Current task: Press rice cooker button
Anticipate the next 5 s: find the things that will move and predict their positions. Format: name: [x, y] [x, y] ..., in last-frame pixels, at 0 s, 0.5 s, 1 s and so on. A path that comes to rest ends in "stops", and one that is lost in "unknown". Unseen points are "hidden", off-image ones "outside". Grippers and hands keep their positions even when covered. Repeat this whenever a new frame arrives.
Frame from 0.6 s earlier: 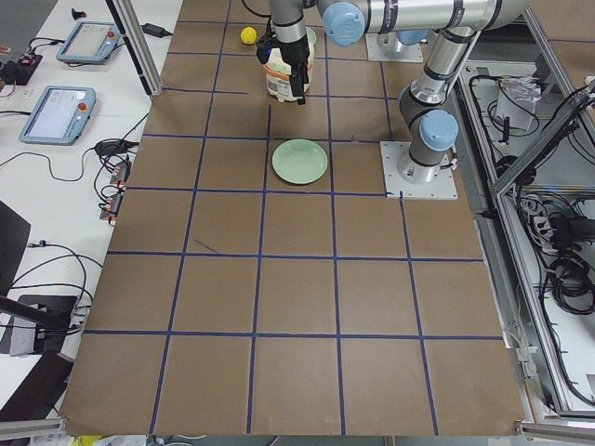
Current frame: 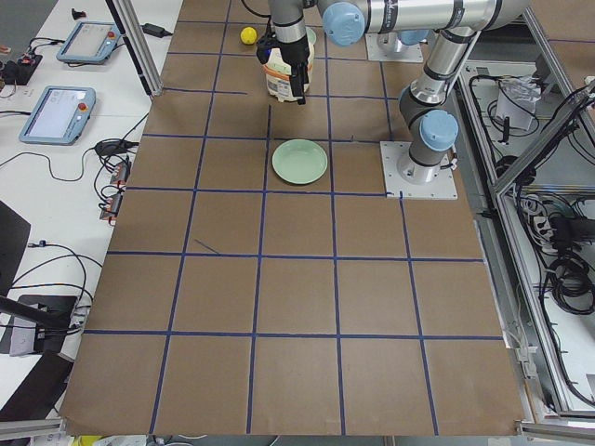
white rice cooker lid: [287, 58] [287, 58] [287, 58] [287, 58] [287, 58] [287, 58] [287, 57] [288, 52] [288, 48] [283, 43] [271, 38]

